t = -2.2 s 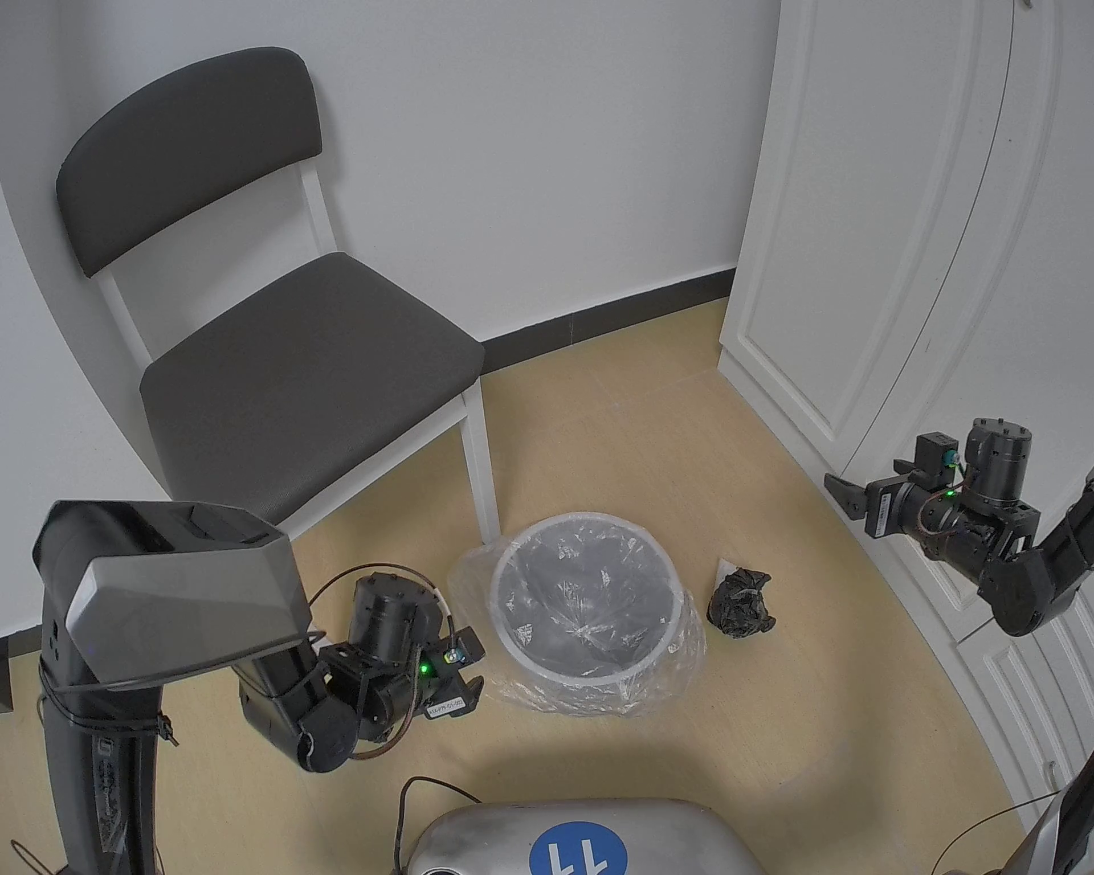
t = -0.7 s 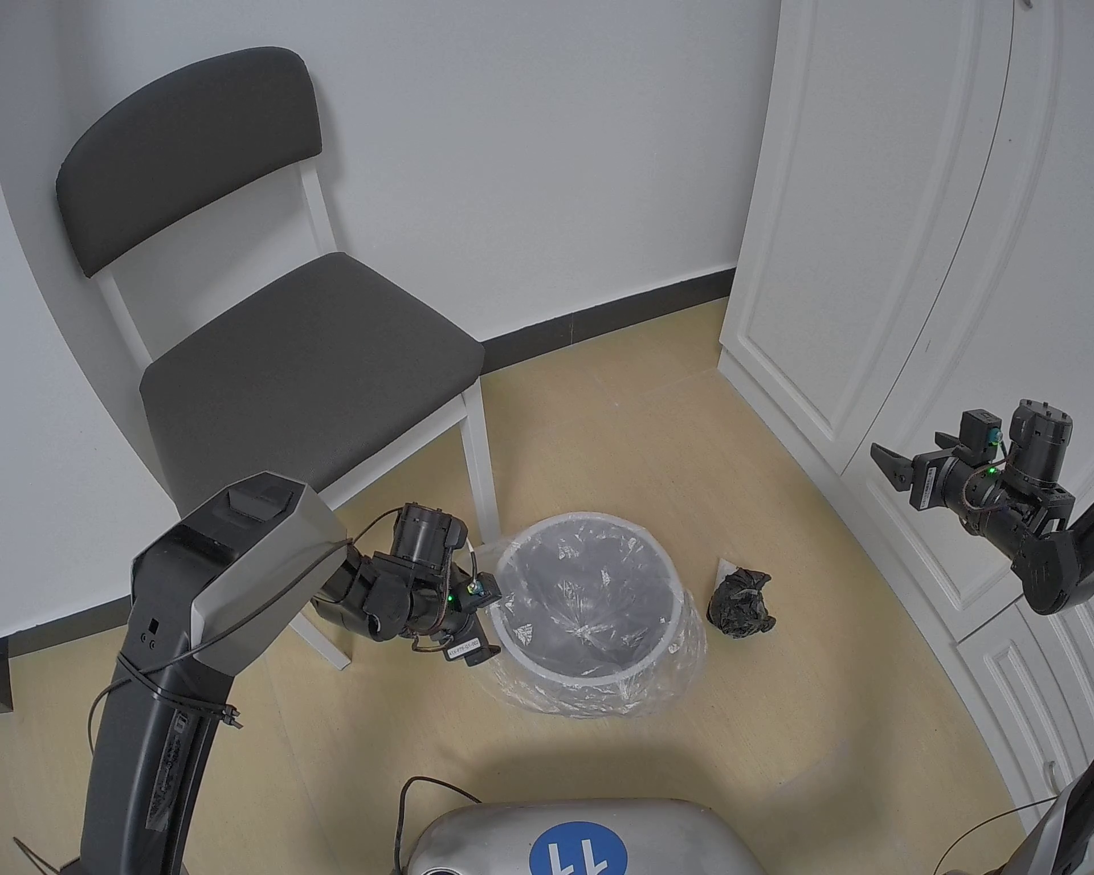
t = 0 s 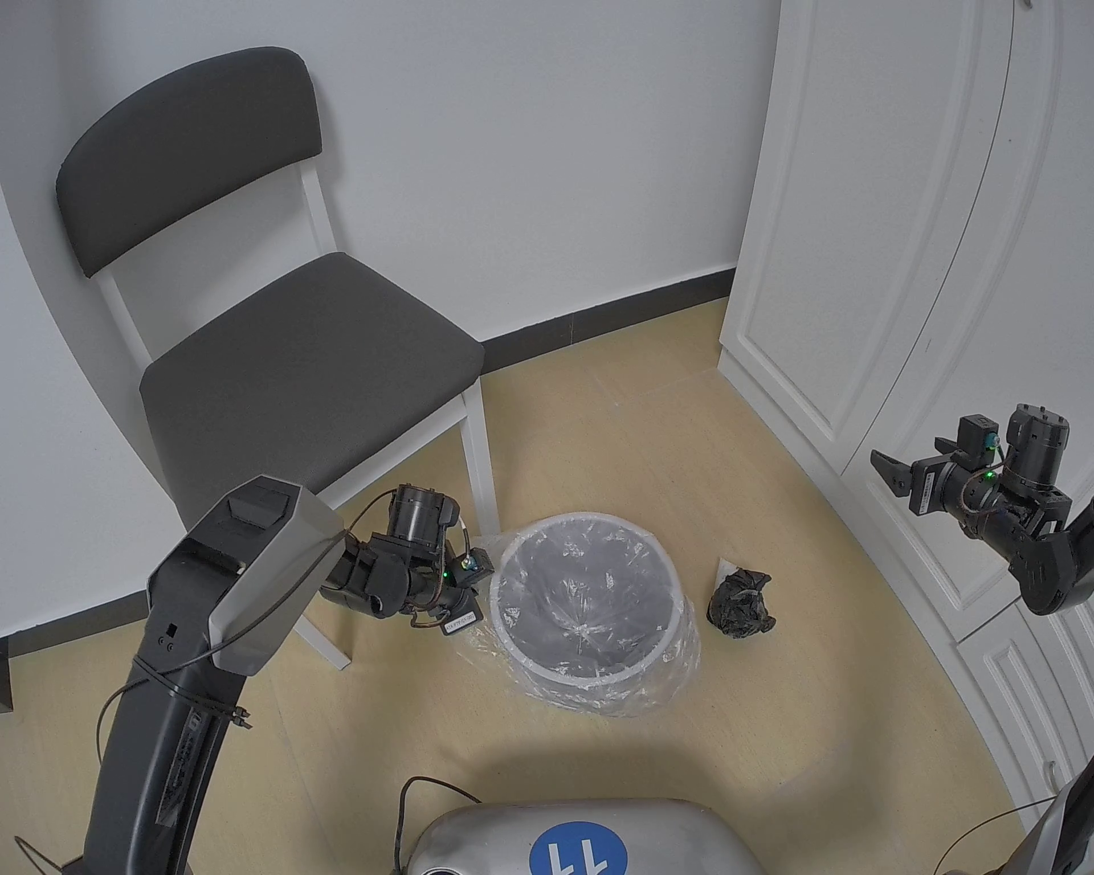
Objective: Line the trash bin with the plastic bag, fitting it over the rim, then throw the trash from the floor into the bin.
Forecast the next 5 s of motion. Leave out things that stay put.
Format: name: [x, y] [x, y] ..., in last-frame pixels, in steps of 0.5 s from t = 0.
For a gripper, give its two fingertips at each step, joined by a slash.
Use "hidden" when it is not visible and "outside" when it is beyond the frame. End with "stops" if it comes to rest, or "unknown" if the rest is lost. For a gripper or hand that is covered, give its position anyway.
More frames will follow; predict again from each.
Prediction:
robot's left gripper: [474, 587]/[476, 591] [483, 605]/[484, 608] [484, 611]/[485, 615] [466, 580]/[493, 641] [435, 556]/[465, 619] [409, 543]/[441, 610] [420, 528]/[454, 596] [452, 533]/[481, 599] [466, 549]/[492, 613] [417, 556]/[448, 623] [392, 519]/[437, 594]
robot's right gripper: [876, 455]/[936, 443] [873, 461]/[933, 448] [874, 465]/[935, 451] [877, 466]/[937, 452] [878, 467]/[938, 453] [879, 466]/[940, 452] [880, 464]/[940, 450] [879, 465]/[939, 451] [876, 476]/[936, 459] [876, 479]/[936, 462] [880, 498]/[941, 476]

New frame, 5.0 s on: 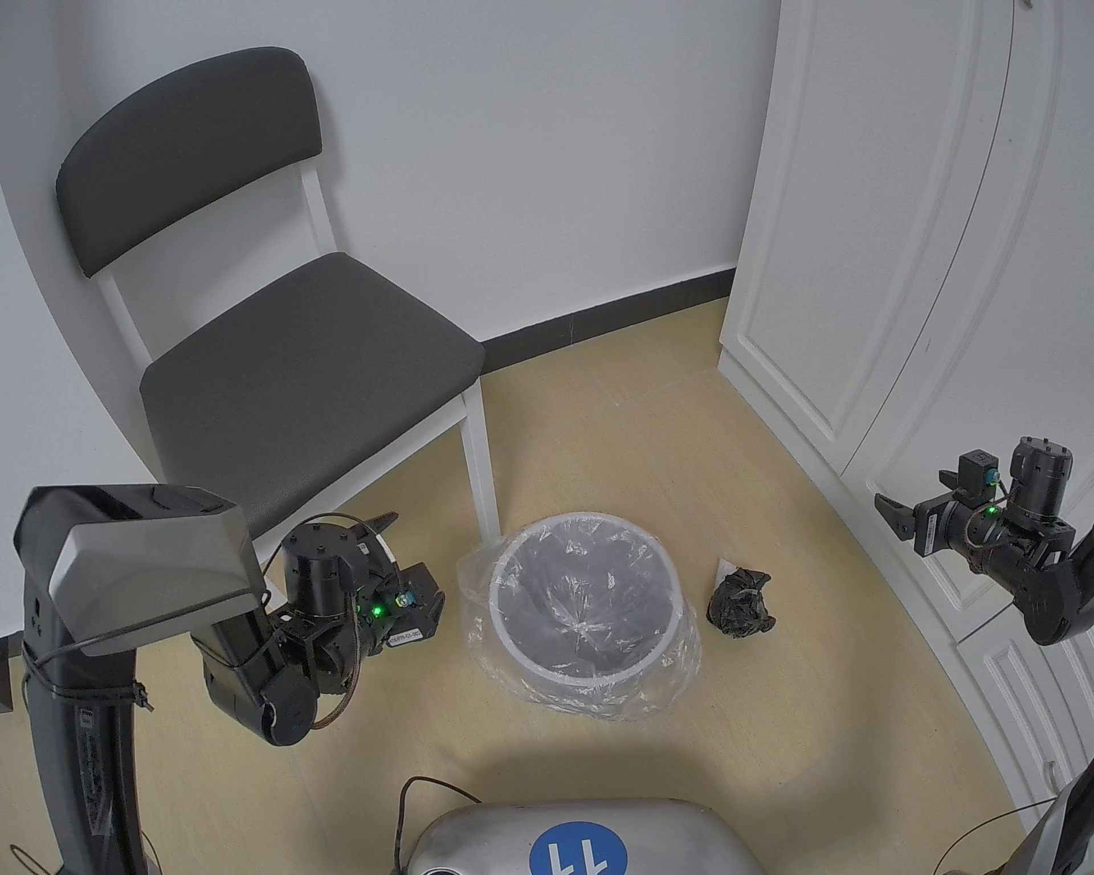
robot's left gripper: [392, 519]/[437, 594] [400, 463]/[482, 541] [295, 414]/[413, 473] [180, 440]/[295, 477] [125, 434]/[227, 460] [168, 495]/[275, 539] [171, 516]/[273, 551] [178, 521]/[279, 548] [188, 529]/[290, 557] [196, 537]/[297, 565] [204, 545]/[305, 572]
robot's right gripper: [880, 498]/[941, 476] [892, 497]/[958, 462] [916, 520]/[983, 469] [961, 532]/[1016, 478] [981, 508]/[1033, 473] [973, 521]/[1029, 514] [936, 513]/[998, 522] [879, 512]/[940, 538] [843, 518]/[900, 551] [805, 551]/[857, 585] [774, 561]/[825, 597]

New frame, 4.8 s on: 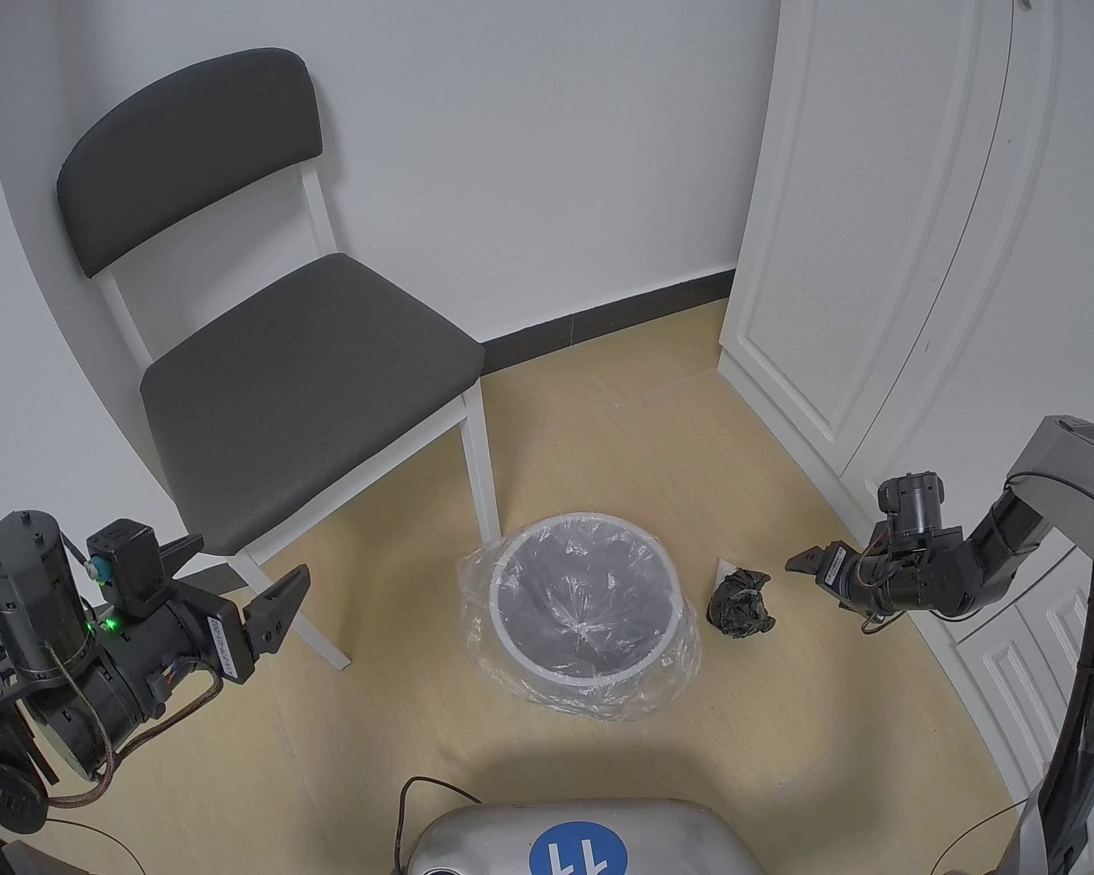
crumpled black and white wrapper: [738, 600] [738, 600] [738, 600] [738, 600] [738, 600] [738, 600] [738, 600] [738, 602] [738, 610] [742, 621] [746, 633]
robot's left gripper: [201, 541]/[302, 570] [208, 554]/[307, 577] [206, 554]/[302, 571] [229, 559]/[324, 574] [237, 573]/[330, 589] [223, 554]/[318, 571] [222, 555]/[316, 572] [222, 555]/[316, 572] [226, 564]/[320, 583] [227, 568]/[321, 587] [232, 574]/[327, 595]
robot's right gripper: [790, 567]/[842, 602] [756, 556]/[807, 590] [750, 524]/[795, 563] [748, 531]/[790, 572] [734, 548]/[777, 587] [721, 568]/[770, 601] [721, 578]/[772, 606] [720, 603]/[774, 620] [718, 616]/[772, 628] stops

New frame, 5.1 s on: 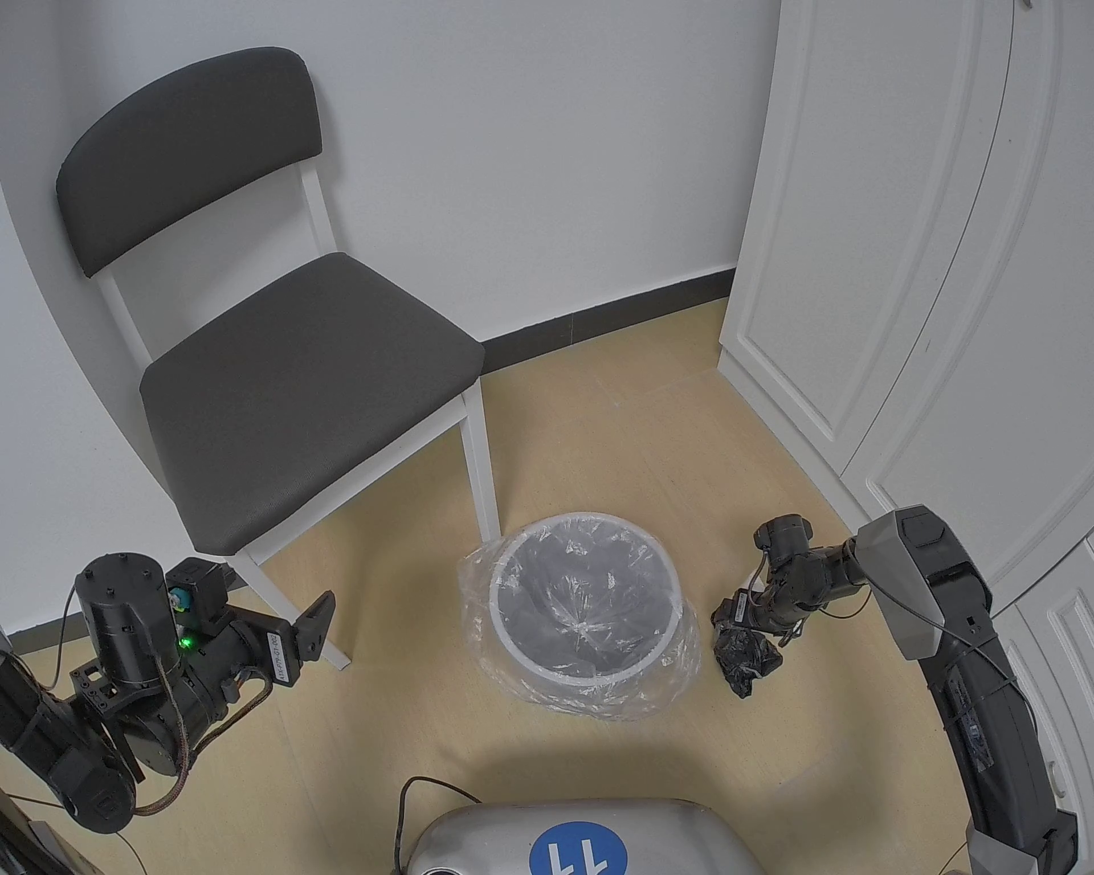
clear plastic bag: [581, 615] [581, 607] [581, 599] [581, 593] [581, 590] [581, 590] [581, 590] [581, 590] [581, 590] [581, 594] [581, 613]
crumpled black and white wrapper: [747, 636] [747, 630] [747, 625] [746, 620] [745, 617] [744, 616] [745, 612] [754, 580] [773, 500] [775, 447] [711, 504]
robot's left gripper: [233, 575]/[327, 596] [240, 578]/[335, 600] [234, 563]/[333, 592] [239, 571]/[338, 602] [245, 575]/[344, 608] [246, 576]/[345, 609] [247, 572]/[347, 607] [230, 543]/[337, 587] [165, 494]/[278, 550] [100, 423]/[211, 473] [82, 379]/[190, 407]
robot's right gripper: [720, 619]/[775, 631] [716, 619]/[771, 630] [717, 618]/[772, 631] [716, 619]/[771, 631] [723, 622]/[776, 632] [748, 627]/[751, 628] [750, 624]/[753, 625] [763, 565]/[766, 566] [807, 471]/[810, 473] [799, 396]/[802, 398] [744, 425]/[748, 427]

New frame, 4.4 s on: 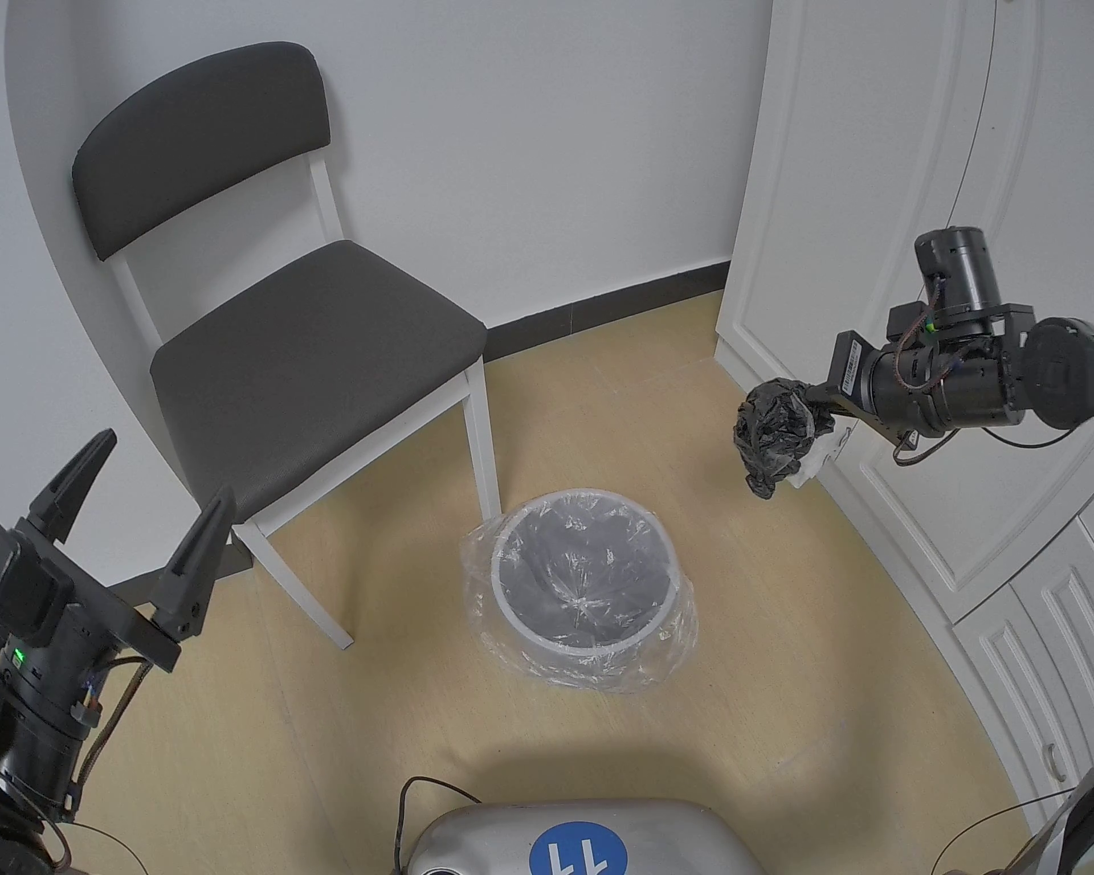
clear plastic bag: [581, 590] [581, 609] [581, 629] [581, 641] stops
crumpled black and white wrapper: [788, 436] [724, 493] [659, 550] [598, 608] [556, 654] [564, 650] [570, 642] [576, 635] [585, 632] stops
robot's left gripper: [111, 438]/[224, 492] [84, 381]/[192, 412] [86, 385]/[193, 414] [87, 391]/[195, 422] [86, 389]/[194, 419] [86, 389]/[194, 420] [86, 390]/[194, 421] [87, 392]/[195, 424] [90, 398]/[198, 432] stops
robot's right gripper: [808, 400]/[812, 403] [755, 409]/[759, 412] [697, 491]/[702, 492] [591, 548]/[595, 548] [565, 615]/[569, 616] [572, 617]/[576, 618] [573, 600]/[576, 602] [586, 605]/[589, 607] [595, 605]/[598, 607] [603, 608]/[606, 609] [607, 613]/[610, 614]

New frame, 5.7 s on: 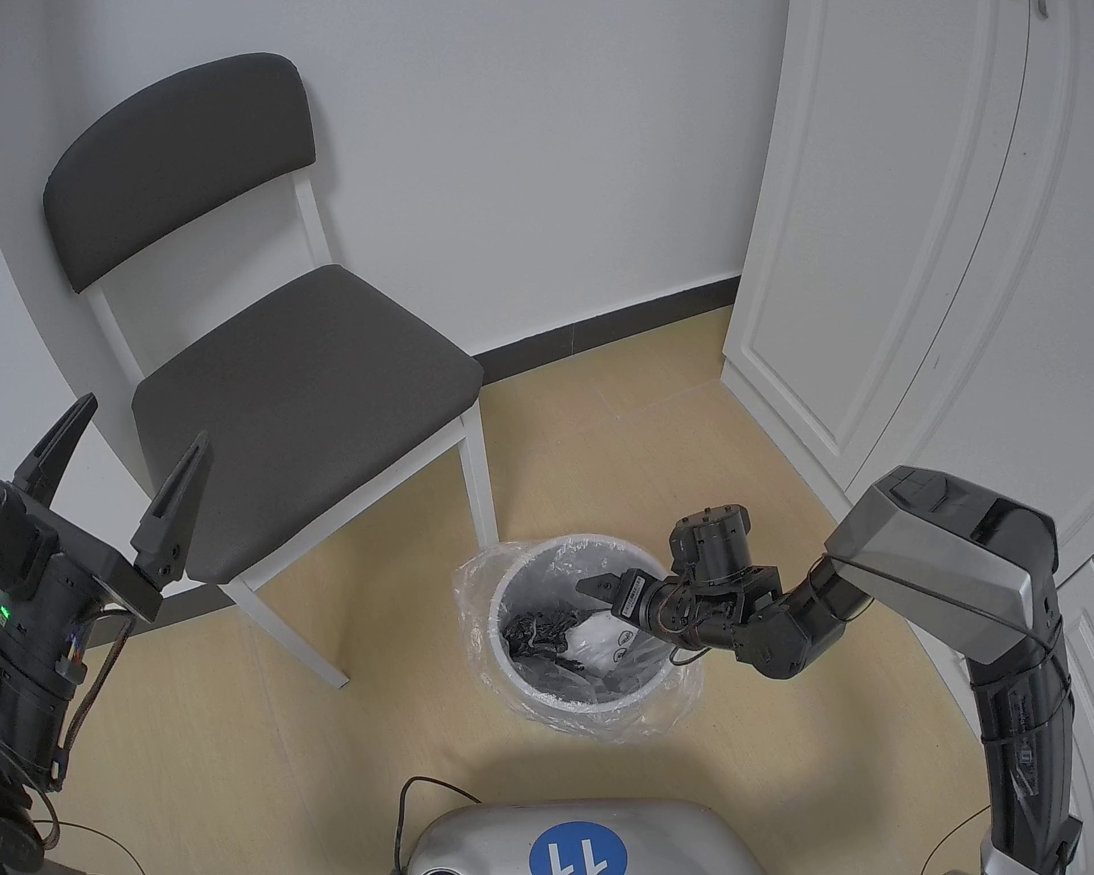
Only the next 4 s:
robot's left gripper: [92, 403]/[202, 439] [97, 421]/[206, 458] [34, 420]/[131, 436] outside/[65, 422] outside/[1, 479] outside outside outside outside/[63, 721]
robot's right gripper: [581, 588]/[640, 619] [624, 559]/[697, 563] [745, 467]/[826, 471] [910, 382]/[977, 403] [1027, 470]/[1078, 490] outside outside outside outside

